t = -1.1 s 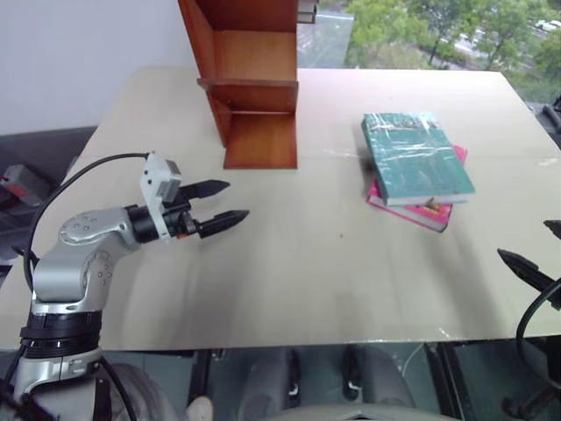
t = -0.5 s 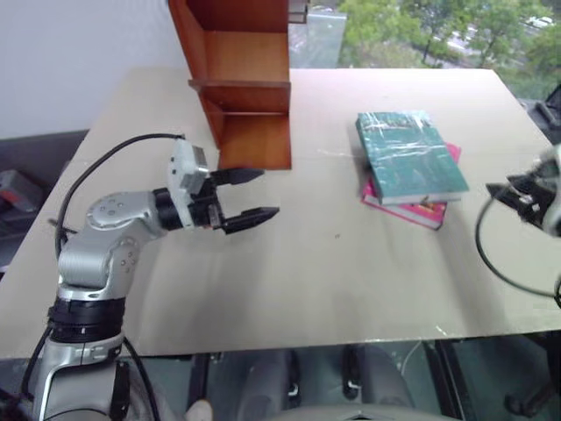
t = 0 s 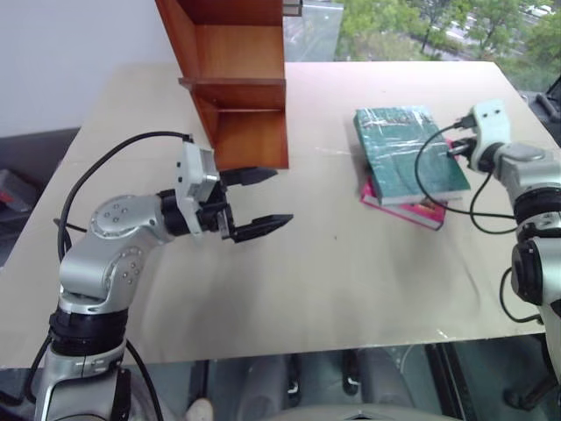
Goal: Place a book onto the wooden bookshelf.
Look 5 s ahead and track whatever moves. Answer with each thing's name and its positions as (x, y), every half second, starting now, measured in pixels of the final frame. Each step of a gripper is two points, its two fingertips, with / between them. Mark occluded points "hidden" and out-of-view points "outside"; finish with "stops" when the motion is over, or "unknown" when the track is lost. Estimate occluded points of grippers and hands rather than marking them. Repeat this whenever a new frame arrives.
green plastic-wrapped book: (411, 156) (394, 155) (386, 155) (389, 156) (394, 157) (386, 166) (388, 174) (399, 177) (395, 178) (386, 178) (405, 176)
left gripper: (278, 172)/(294, 216) (276, 171)/(297, 201) (293, 168)/(312, 178) (345, 178)/(354, 166) (366, 187)/(372, 174) (360, 196)/(366, 186) (366, 207)/(374, 197) (381, 213)/(392, 202) (379, 209)/(390, 199) (366, 207)/(376, 194) (393, 212)/(404, 199)
right gripper: (446, 153)/(451, 143) (456, 164)/(465, 155) (464, 178)/(487, 164) (425, 203)/(471, 172) (418, 207)/(468, 177) (420, 211)/(471, 180) (417, 215)/(468, 184) (414, 218)/(465, 186) (413, 218)/(463, 186) (409, 217)/(459, 186) (406, 213)/(457, 182)

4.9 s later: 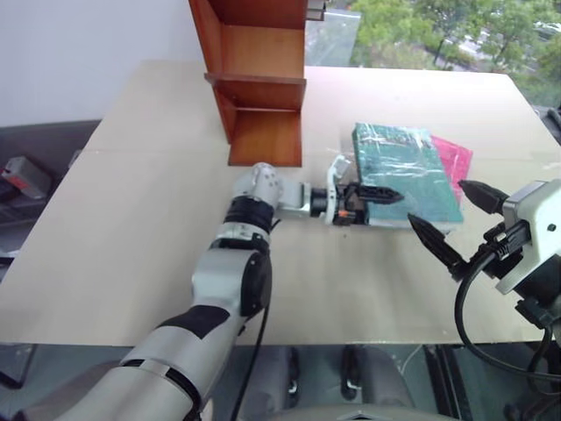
green plastic-wrapped book: (405, 176) (406, 177) (399, 178) (410, 182) (412, 182) (412, 182) (412, 182) (426, 118) (373, 13) (286, 77) (277, 74)
left gripper: (393, 212)/(404, 196) (392, 212)/(403, 208) (374, 208)/(381, 216) (360, 208)/(372, 206) (357, 208)/(372, 198) (365, 201)/(376, 191) (374, 194)/(380, 184) (381, 148)/(387, 134) (325, 13)/(321, 32) (284, 60)/(282, 75) (260, 64)/(263, 105)
right gripper: (408, 213)/(458, 182) (402, 214)/(451, 182) (399, 213)/(449, 182) (397, 223)/(444, 190) (405, 235)/(453, 204) (413, 244)/(462, 212) (421, 253)/(471, 220) (420, 239)/(472, 203) (436, 196)/(494, 158) (421, 167)/(473, 122) (421, 161)/(468, 115)

